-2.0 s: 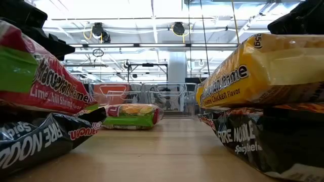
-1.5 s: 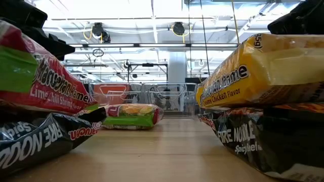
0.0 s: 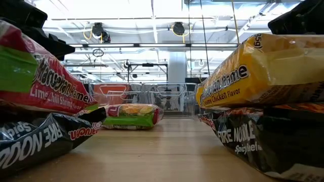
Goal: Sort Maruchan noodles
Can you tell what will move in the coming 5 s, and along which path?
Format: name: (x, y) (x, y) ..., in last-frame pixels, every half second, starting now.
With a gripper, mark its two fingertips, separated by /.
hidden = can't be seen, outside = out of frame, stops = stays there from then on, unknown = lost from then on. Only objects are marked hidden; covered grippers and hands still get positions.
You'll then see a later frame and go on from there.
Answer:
robot's left gripper: (74, 51)/(72, 50) (74, 51)/(72, 50) (75, 47)/(73, 46) (76, 46)/(73, 44) (78, 40)/(77, 37) (80, 52)/(79, 48) (84, 40)/(82, 37) (84, 37)/(83, 33) (83, 50)/(82, 47) (83, 47)/(81, 44) (81, 53)/(79, 51)

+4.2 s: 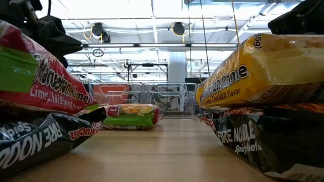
robot's left gripper: (83, 49)/(81, 45) (82, 51)/(80, 48) (78, 58)/(77, 55) (68, 53)/(67, 51) (56, 59)/(53, 56) (72, 61)/(69, 58) (32, 33)/(27, 26) (11, 42)/(7, 34) outside outside outside

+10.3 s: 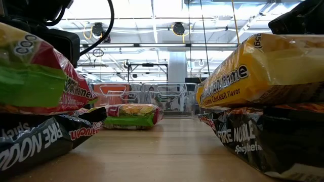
lime chili shrimp ramen packet: (37, 75) (37, 74) (37, 74) (46, 77) (51, 80) (53, 81) (54, 82) (56, 83) (58, 84) (58, 84) (61, 87)
robot's left gripper: outside outside outside (5, 91)/(5, 91) (18, 93)/(18, 93) (21, 90)/(21, 90) (21, 89)/(21, 89) (33, 90)/(33, 90) (39, 90)/(39, 90) (38, 90)/(38, 90) (52, 93)/(52, 93)
robot's right gripper: (242, 66)/(242, 66) (242, 66)/(242, 66) (242, 66)/(242, 66) (242, 66)/(242, 66) (242, 66)/(242, 66) (240, 64)/(240, 64) (240, 62)/(240, 66) (238, 54)/(236, 62) (211, 46)/(210, 56) (189, 44)/(188, 57) (183, 51)/(182, 65)

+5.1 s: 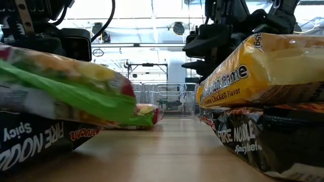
lime chili shrimp ramen packet: (62, 87) (68, 90) (71, 93) (73, 96) (75, 98) (76, 95) (77, 91) (77, 92) (78, 93) (72, 96) (76, 93)
robot's left gripper: (52, 93)/(52, 93) (49, 92)/(49, 92) (52, 86)/(52, 86) (55, 59)/(55, 59) (51, 61)/(51, 61) (61, 42)/(61, 42) (60, 43)/(60, 43) (60, 43)/(60, 43) (58, 45)/(58, 45) (56, 48)/(56, 48) (61, 51)/(61, 51)
robot's right gripper: (181, 51)/(180, 65) (165, 39)/(166, 53) (170, 42)/(171, 56) (162, 59)/(162, 73) (145, 57)/(145, 74) (146, 65)/(146, 81) (146, 66)/(145, 82) (146, 75)/(146, 91) (123, 65)/(121, 82) (133, 67)/(131, 82) (132, 78)/(132, 78)

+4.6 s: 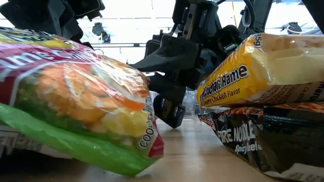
lime chili shrimp ramen packet: (71, 96) (78, 92) (98, 88) (121, 81) (125, 71) (144, 64) (153, 52) (152, 49) (150, 47) (152, 50) (151, 52)
robot's left gripper: (56, 49)/(56, 48) (62, 51)/(62, 51) (88, 47)/(88, 47) (111, 39)/(111, 39) (128, 22)/(127, 22) (133, 34)/(133, 34) (149, 22)/(149, 22) (156, 21)/(156, 21) (155, 23)/(155, 23) (153, 25)/(153, 25) (150, 31)/(150, 31)
robot's right gripper: (133, 71)/(131, 80) (132, 78)/(132, 78) (132, 53)/(132, 53) (140, 46)/(140, 46) (147, 38)/(147, 38) (148, 31)/(148, 31) (149, 28)/(149, 28) (154, 21)/(154, 21) (157, 23)/(157, 23) (162, 21)/(162, 21) (164, 29)/(164, 29)

